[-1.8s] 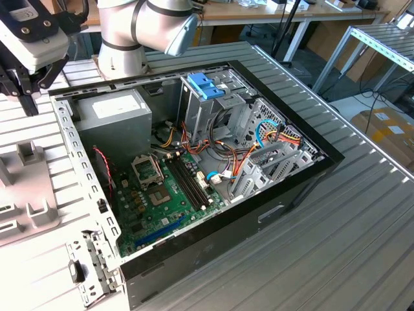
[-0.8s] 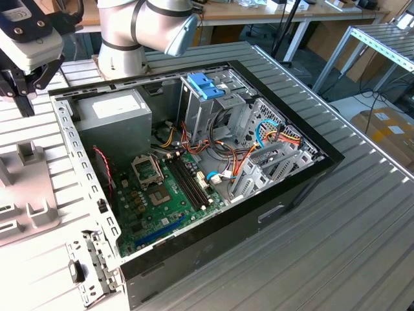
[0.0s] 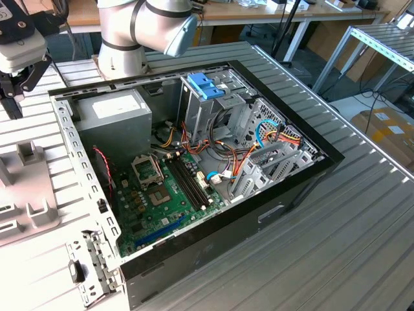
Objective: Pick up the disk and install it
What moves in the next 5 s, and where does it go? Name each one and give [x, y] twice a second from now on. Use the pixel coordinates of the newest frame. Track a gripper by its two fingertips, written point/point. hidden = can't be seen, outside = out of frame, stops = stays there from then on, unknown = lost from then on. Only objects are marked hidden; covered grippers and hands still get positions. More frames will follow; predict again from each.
gripper: [25, 123]/[25, 123] [19, 124]/[19, 124] [16, 125]/[15, 125] [13, 126]/[13, 126] [10, 127]/[9, 127] [5, 128]/[5, 128] [2, 129]/[1, 129] outside outside outside outside

